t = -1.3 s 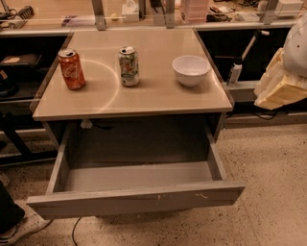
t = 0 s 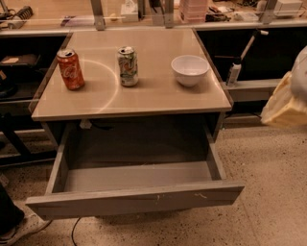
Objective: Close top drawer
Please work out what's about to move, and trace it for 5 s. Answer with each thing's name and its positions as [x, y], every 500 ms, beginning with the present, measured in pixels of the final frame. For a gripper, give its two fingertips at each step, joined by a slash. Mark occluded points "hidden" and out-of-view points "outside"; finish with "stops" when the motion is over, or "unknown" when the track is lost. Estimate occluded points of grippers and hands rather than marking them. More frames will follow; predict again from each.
robot gripper: [263, 121]/[262, 113] [257, 144]/[256, 136] [252, 168]/[251, 160] [243, 189]/[242, 182] [230, 208]/[228, 202] [225, 218]/[225, 211] [219, 219]/[219, 212] [211, 218]/[211, 212] [207, 216]/[207, 210] [205, 213]/[205, 207] [204, 208]/[205, 202]

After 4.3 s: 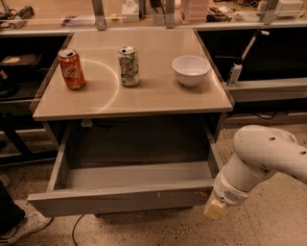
grey top drawer: [137, 165] [137, 164] [137, 164] [137, 164] [137, 157] [137, 150] [137, 149] stops
robot gripper: [205, 214]/[206, 209] [204, 209]/[205, 204] [204, 205]/[204, 199] [204, 205]/[204, 199] [205, 218]/[207, 188] [206, 231]/[210, 177] [205, 226]/[210, 179] [204, 212]/[206, 194] [203, 203]/[204, 197] [204, 193]/[204, 188] [203, 186]/[204, 181]

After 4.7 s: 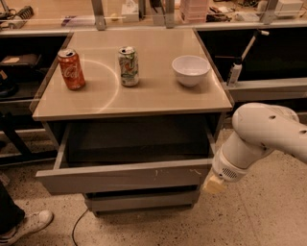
grey top drawer: [137, 149] [137, 147] [136, 146] [136, 145] [136, 145] [136, 140] [136, 135] [136, 132] stops
robot gripper: [204, 190]/[204, 184] [202, 184]/[203, 179] [201, 178]/[202, 173] [200, 174]/[201, 169] [201, 174]/[201, 169] [200, 182]/[203, 162] [199, 189]/[205, 155] [199, 192]/[206, 153] [199, 184]/[204, 160] [199, 173]/[200, 167] [195, 165]/[197, 159]

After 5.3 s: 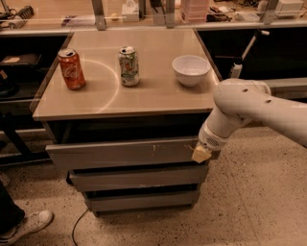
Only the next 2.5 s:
robot gripper: [193, 159]/[194, 154] [188, 155]/[190, 149] [187, 153]/[188, 148] [187, 153]/[189, 148] [186, 163]/[189, 144] [185, 172]/[189, 140]

